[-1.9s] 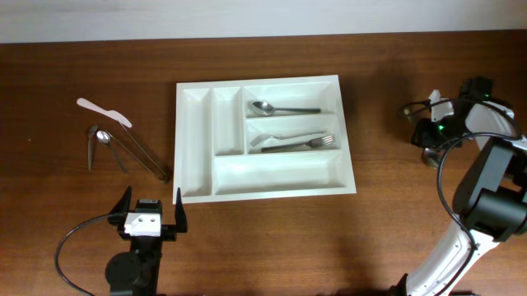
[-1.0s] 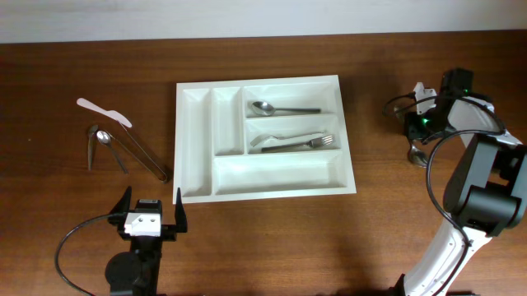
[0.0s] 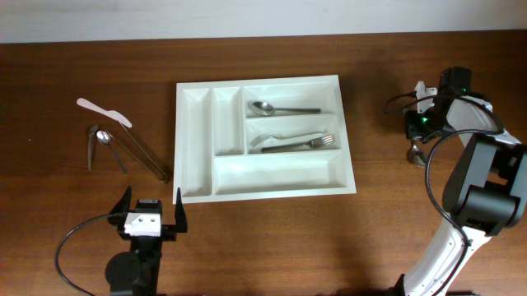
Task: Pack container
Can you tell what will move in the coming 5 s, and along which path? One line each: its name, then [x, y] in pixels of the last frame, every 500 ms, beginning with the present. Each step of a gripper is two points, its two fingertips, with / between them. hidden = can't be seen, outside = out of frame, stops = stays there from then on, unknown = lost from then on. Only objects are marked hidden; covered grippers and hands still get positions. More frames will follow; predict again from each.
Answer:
large metal spoon: [411, 136] [412, 136] [413, 134] [405, 123] [383, 98] [337, 83] [303, 83] [296, 90] [296, 95] [296, 100] [296, 101]
robot's right gripper: [411, 134]/[411, 134] [412, 133]/[412, 133] [412, 134]/[412, 134] [417, 123]/[417, 123] [391, 98]/[391, 98] [324, 70]/[324, 70] [291, 75]/[291, 75] [284, 99]/[289, 73] [302, 57]/[326, 26] [388, 52]/[431, 53] [394, 52]/[436, 57]

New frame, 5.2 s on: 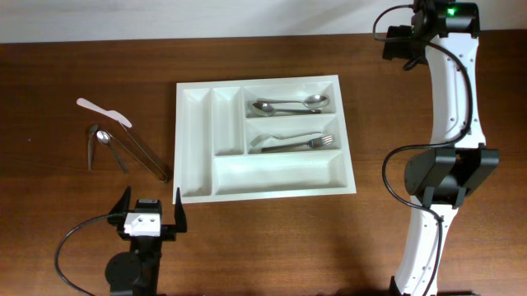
robot's left gripper: [130, 188]/[176, 189] [96, 177]/[149, 169] [97, 107]/[149, 106] [157, 119]/[196, 123] [118, 151]/[155, 129] [124, 173]/[151, 145] [127, 182]/[151, 154] [135, 172]/[154, 153] [140, 173]/[153, 160] [143, 170]/[150, 164] [146, 168]/[149, 166]

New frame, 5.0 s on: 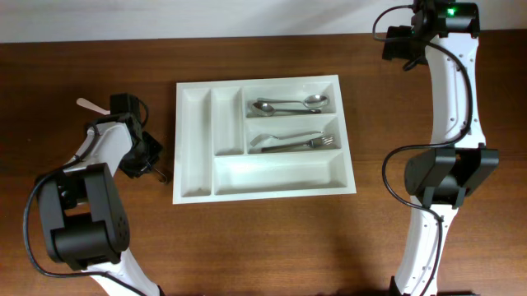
metal tongs: [140, 154] [136, 146] [132, 133] [166, 103] [218, 128] [260, 151] [265, 164] [270, 176] stops
robot's left gripper: [146, 168]/[149, 166] [140, 158]/[144, 155] [131, 143]/[136, 142] [168, 118]/[173, 117] [243, 137]/[246, 141] [247, 161]/[248, 165] [262, 174]/[262, 181] [264, 158]/[264, 176] [240, 69]/[255, 94] [124, 99]/[155, 103] [115, 123]/[156, 120]

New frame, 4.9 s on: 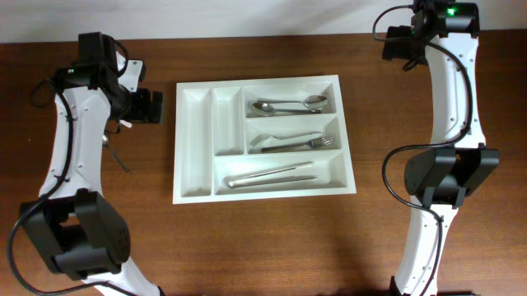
small metal teaspoon: [110, 150] [110, 150] [110, 150] [110, 150] [110, 150] [110, 150] [112, 150] [116, 150] [110, 143] [114, 141] [114, 131]
robot's left gripper: [120, 115]/[160, 116] [111, 157]/[146, 143] [97, 143]/[129, 131] [92, 144]/[121, 128] [92, 148]/[117, 134] [96, 143]/[114, 132] [99, 142]/[114, 132] [105, 138]/[113, 133] [108, 137]/[110, 135] [109, 138]/[109, 138] [103, 123]/[103, 123]

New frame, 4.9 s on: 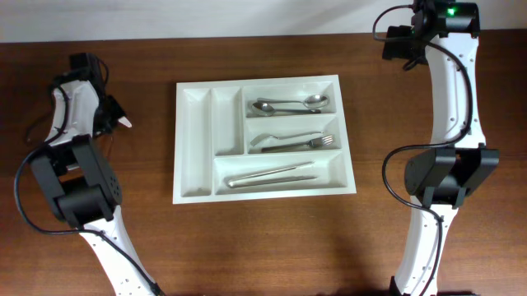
small metal teaspoon: [111, 135] [124, 118] [182, 123] [190, 129] [196, 133] stops
robot's left gripper: [106, 129]/[106, 129] [126, 110]/[126, 110] [188, 104]/[188, 104] [177, 103]/[196, 97] [119, 109]/[139, 100] [84, 121]/[104, 114] [68, 131]/[88, 124] [87, 144]/[105, 140] [80, 137]/[97, 133] [85, 136]/[99, 133] [95, 139]/[98, 138]

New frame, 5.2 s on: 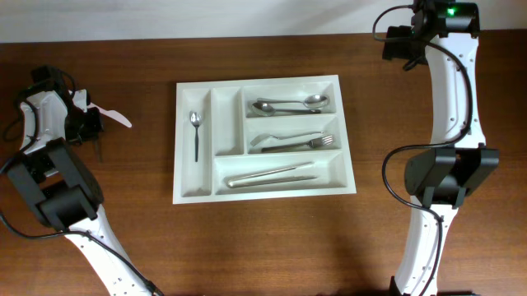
small metal teaspoon: [97, 140] [98, 135] [137, 120] [176, 105] [194, 109] [200, 127] [202, 134] stops
robot's left gripper: [96, 138]/[97, 138] [100, 131]/[101, 131] [119, 95]/[119, 95] [189, 93]/[189, 93] [193, 103]/[193, 103] [186, 113]/[199, 111] [165, 104]/[180, 99] [104, 97]/[128, 79] [63, 100]/[79, 76] [77, 117]/[89, 96] [88, 117]/[98, 100]

